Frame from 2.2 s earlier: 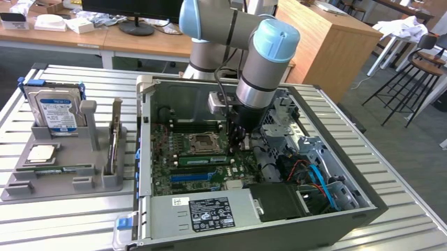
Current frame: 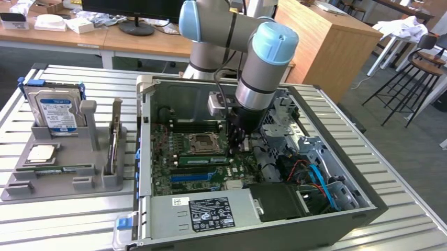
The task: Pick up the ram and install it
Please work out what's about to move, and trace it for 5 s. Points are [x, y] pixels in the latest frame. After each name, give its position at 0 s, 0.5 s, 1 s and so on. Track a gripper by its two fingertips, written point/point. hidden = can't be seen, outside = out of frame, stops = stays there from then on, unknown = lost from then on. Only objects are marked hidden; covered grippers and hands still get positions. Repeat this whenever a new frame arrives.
gripper: [228, 156]/[228, 156] [228, 156]/[228, 156] [228, 155]/[228, 155] [229, 153]/[229, 153] [231, 149]/[231, 150] [231, 148]/[231, 148] [231, 148]/[231, 148] [228, 148]/[228, 148] [222, 148]/[222, 148] [215, 148]/[215, 148] [210, 148]/[210, 148]

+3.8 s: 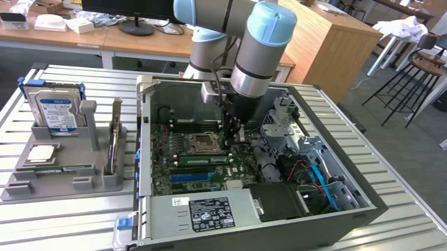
gripper: [224, 148]/[224, 148] [218, 148]/[218, 148] [212, 148]/[212, 148] [207, 148]/[207, 148] [202, 148]/[202, 148] [197, 149]/[197, 149] [195, 149]/[195, 149] stops

